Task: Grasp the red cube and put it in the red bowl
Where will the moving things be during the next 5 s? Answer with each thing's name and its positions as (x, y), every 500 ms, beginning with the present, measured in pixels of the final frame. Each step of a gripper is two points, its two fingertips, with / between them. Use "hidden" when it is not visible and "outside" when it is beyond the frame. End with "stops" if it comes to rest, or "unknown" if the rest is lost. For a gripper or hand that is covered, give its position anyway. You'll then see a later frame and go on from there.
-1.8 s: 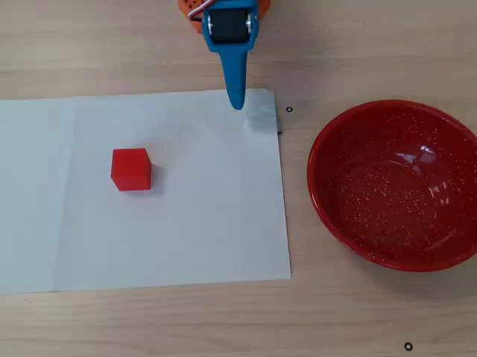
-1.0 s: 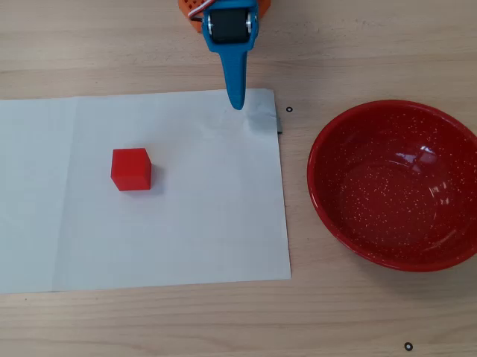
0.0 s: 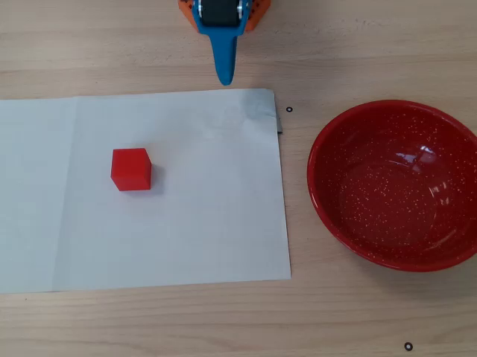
blue gripper: (226, 84)/(226, 80) (205, 82)/(206, 78) (184, 81)/(186, 75) (163, 79)/(165, 73) (150, 108)/(153, 94) (137, 138)/(140, 116) (124, 167)/(127, 137) (127, 195)/(129, 137) (127, 219)/(130, 138) (132, 232)/(133, 142) (134, 228)/(133, 143)

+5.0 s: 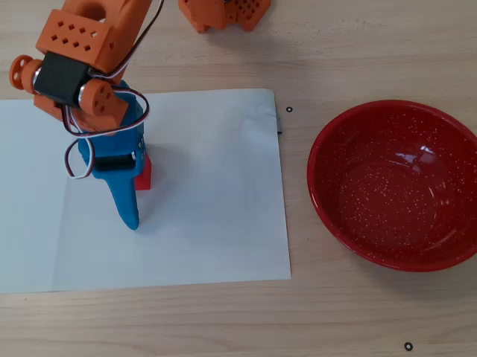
red cube: (131, 170) (131, 170) (132, 160) (184, 157) (235, 154) (287, 151) (325, 169) (363, 187) (390, 193) stops
blue gripper: (134, 228)/(133, 143) (138, 209)/(133, 144) (136, 182)/(133, 144) (191, 181)/(185, 140) (246, 180)/(237, 136) (300, 179)/(290, 132) (349, 173)/(329, 130) (398, 167)/(368, 128) (421, 149)/(394, 121) (320, 104)/(317, 98) (268, 105)/(267, 100)

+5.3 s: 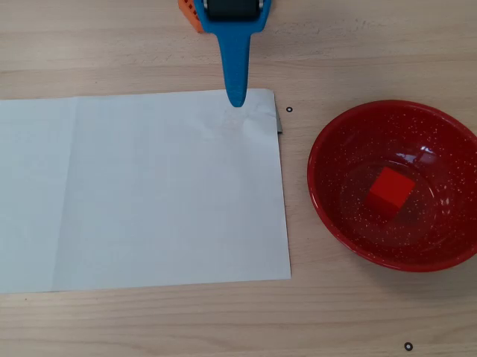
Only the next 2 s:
blue gripper: (237, 106)/(237, 101) (237, 123)/(236, 118) (229, 123)/(229, 118) (230, 114)/(230, 109) (229, 110)/(229, 105)

